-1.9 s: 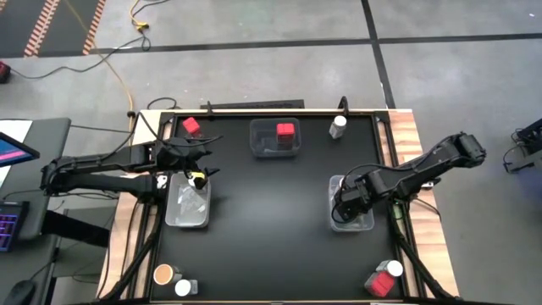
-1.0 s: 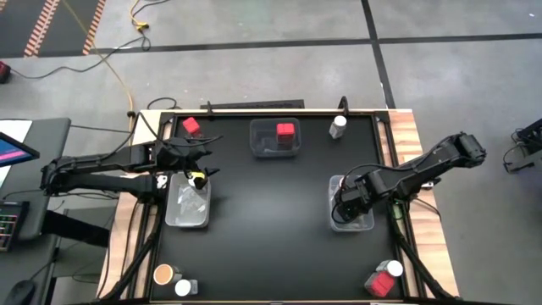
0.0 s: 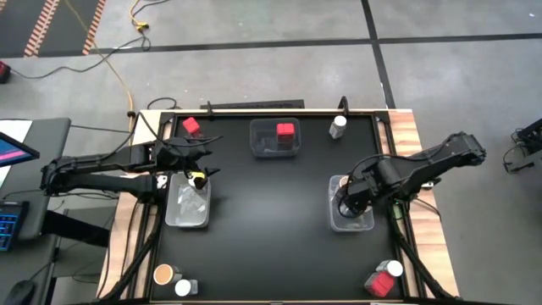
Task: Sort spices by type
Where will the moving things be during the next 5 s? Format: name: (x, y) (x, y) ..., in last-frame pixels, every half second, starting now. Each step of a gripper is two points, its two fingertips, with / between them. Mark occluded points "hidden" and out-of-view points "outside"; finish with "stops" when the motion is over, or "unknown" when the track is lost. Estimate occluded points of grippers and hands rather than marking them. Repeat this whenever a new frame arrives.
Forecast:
robot's left gripper: (213, 152)/(220, 168) (213, 153)/(220, 168) (214, 133)/(221, 149) (215, 124)/(219, 142) (217, 135)/(217, 153) (223, 151)/(229, 166) (237, 164)/(245, 179) (230, 175)/(242, 190) (222, 205)/(230, 224) (202, 249)/(206, 271) (190, 266)/(191, 291)
robot's right gripper: (357, 201)/(375, 187) (355, 202)/(374, 189) (354, 198)/(376, 190) (353, 195)/(374, 188) (351, 192)/(372, 183) (344, 178)/(364, 167) (348, 175)/(365, 160) (351, 178)/(360, 164) stops

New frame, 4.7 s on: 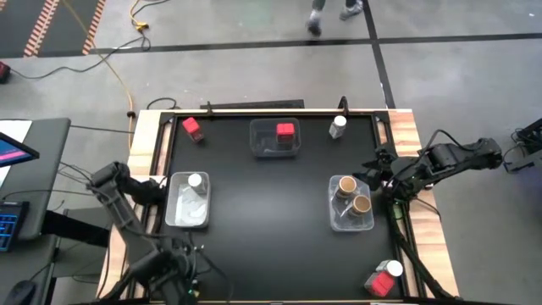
robot's left gripper: (195, 258)/(197, 283) (187, 272)/(185, 298) (186, 278)/(183, 302) (188, 278)/(185, 301) (187, 278)/(185, 297) (190, 281)/(188, 295) (198, 248)/(198, 261) (196, 193)/(196, 205) (182, 183)/(180, 195) (175, 185)/(172, 196) (179, 182)/(176, 192)

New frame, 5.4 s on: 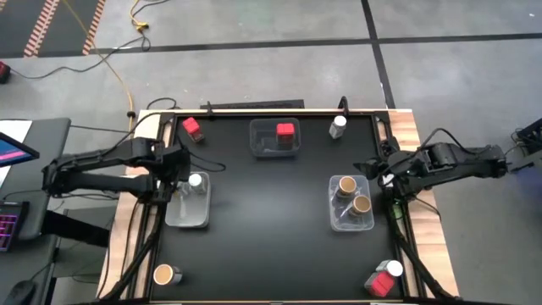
robot's left gripper: (179, 180)/(176, 190) (181, 180)/(178, 190) (182, 179)/(180, 189) (183, 179)/(181, 190) (183, 179)/(181, 190) (184, 179)/(182, 190) (184, 177)/(181, 191) (183, 176)/(181, 190) (183, 175)/(181, 190) (178, 170)/(176, 185) (177, 160)/(179, 175)

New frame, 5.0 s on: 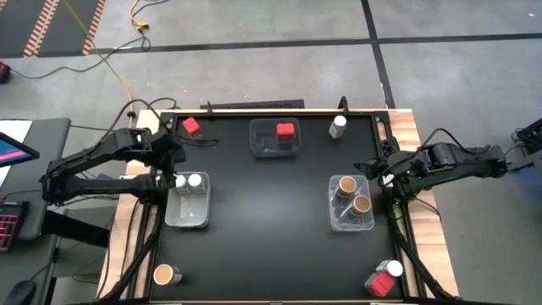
robot's left gripper: (177, 160)/(179, 175) (189, 146)/(192, 162) (216, 140)/(220, 156) (257, 147)/(260, 163) (277, 181)/(278, 198) (272, 198)/(271, 216) (260, 228)/(258, 248) (256, 237)/(253, 257) (257, 232)/(256, 252) stops
robot's right gripper: (353, 165)/(366, 160) (353, 165)/(366, 160) (353, 165)/(366, 160) (353, 167)/(366, 157) (350, 170)/(358, 152) (349, 185)/(350, 164) (358, 239)/(356, 216) (387, 289)/(377, 265) (397, 300)/(382, 279) (392, 296)/(377, 277) (389, 295)/(376, 277)

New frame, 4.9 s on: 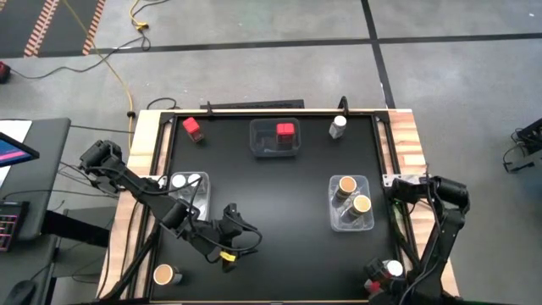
spice jar with red cap: (378, 285) (378, 285) (373, 286) (349, 270) (335, 260) hidden hidden (283, 140) (274, 138) stops
robot's left gripper: (257, 232)/(257, 251) (256, 232)/(257, 251) (256, 232)/(257, 251) (257, 231)/(257, 251) (257, 231)/(257, 251) (263, 216)/(264, 235) (257, 183)/(261, 200) (237, 162)/(241, 177) (231, 161)/(234, 176) stops
robot's right gripper: (389, 296)/(375, 278) (388, 293)/(377, 278) (383, 294)/(373, 278) (363, 284)/(355, 267) (324, 248)/(323, 230) (304, 203)/(306, 187) (300, 158)/(301, 143) (291, 147)/(291, 133) (276, 144)/(277, 130) (279, 142)/(280, 129) (283, 138)/(284, 126)

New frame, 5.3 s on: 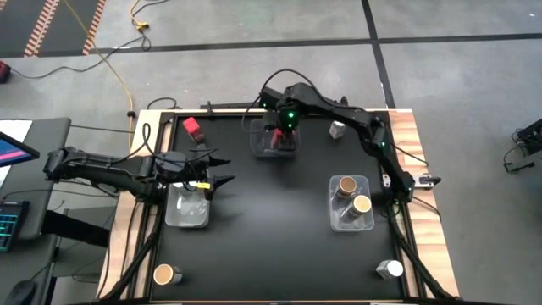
spice jar with red cap: (275, 138) (290, 136) (318, 143) (293, 145) (281, 141) (285, 146) stops
robot's right gripper: (281, 144)/(282, 131) (296, 143)/(297, 130) (329, 150)/(332, 137) (294, 150)/(294, 137) (283, 144)/(282, 132) (288, 147)/(287, 136) stops

